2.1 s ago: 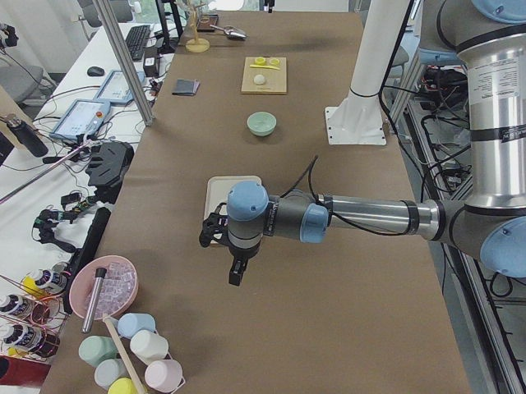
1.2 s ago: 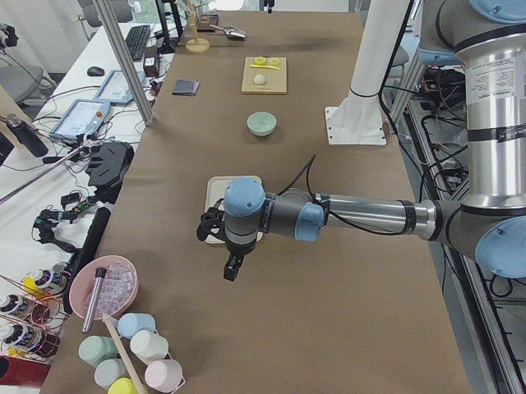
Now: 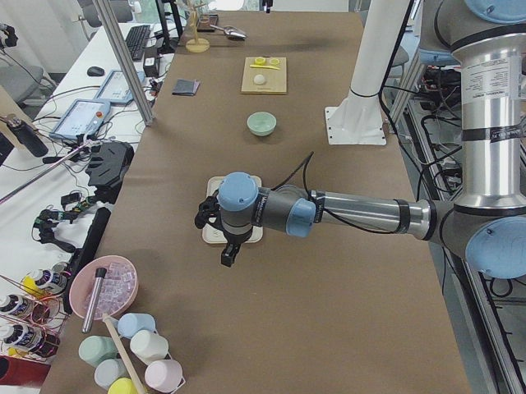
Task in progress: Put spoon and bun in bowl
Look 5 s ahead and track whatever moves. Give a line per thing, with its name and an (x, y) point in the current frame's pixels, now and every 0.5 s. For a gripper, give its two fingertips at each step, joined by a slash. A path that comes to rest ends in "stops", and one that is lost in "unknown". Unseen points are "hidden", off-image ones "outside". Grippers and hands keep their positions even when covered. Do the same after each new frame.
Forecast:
white spoon: hidden hidden hidden hidden (240, 200) (240, 200) (240, 200) (239, 185) (237, 169) (237, 153) (245, 138)
left gripper: (225, 267)/(228, 263) (224, 264)/(226, 260) (222, 261)/(225, 257) (221, 251)/(223, 247) (219, 221)/(221, 217) (224, 208)/(223, 204) (233, 206)/(229, 203) (233, 190)/(229, 187) (233, 172)/(229, 169) (234, 155)/(231, 153) (242, 140)/(239, 137)
right gripper: (267, 14)/(270, 13) (266, 15)/(269, 14) (265, 16)/(268, 15) (264, 20)/(267, 20) (262, 37)/(264, 36) (262, 50)/(264, 49) (264, 60)/(267, 59) (264, 65)/(267, 64) (263, 71)/(267, 69) (263, 75)/(266, 73) (261, 76)/(264, 74)

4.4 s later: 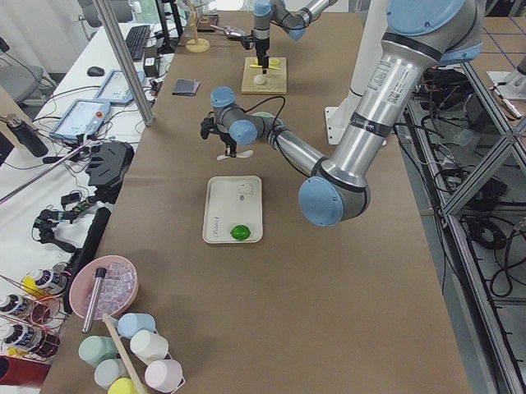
white spoon: (236, 155) (244, 141) (252, 126) (256, 121) (256, 124) hidden hidden (256, 126) stops
round white bun: (260, 80) hidden hidden hidden (253, 83) (258, 95) (262, 110) (265, 123) stops
left gripper: (233, 158)/(229, 155) (241, 142)/(238, 140) (248, 127)/(246, 125) (247, 125)/(245, 122) (238, 134)/(235, 132) (226, 160)/(223, 156) (220, 175)/(217, 171) (214, 191)/(211, 188) (209, 225)/(205, 222) (204, 259)/(200, 255) (207, 269)/(204, 264)
right gripper: (263, 75)/(266, 73) (261, 76)/(265, 74) (260, 77)/(263, 75) (257, 78)/(261, 77) (254, 80)/(258, 79) (257, 93)/(261, 91) (259, 98)/(262, 96) (260, 98)/(264, 97) (258, 66)/(261, 65) (255, 34)/(258, 34) (256, 28)/(258, 27)

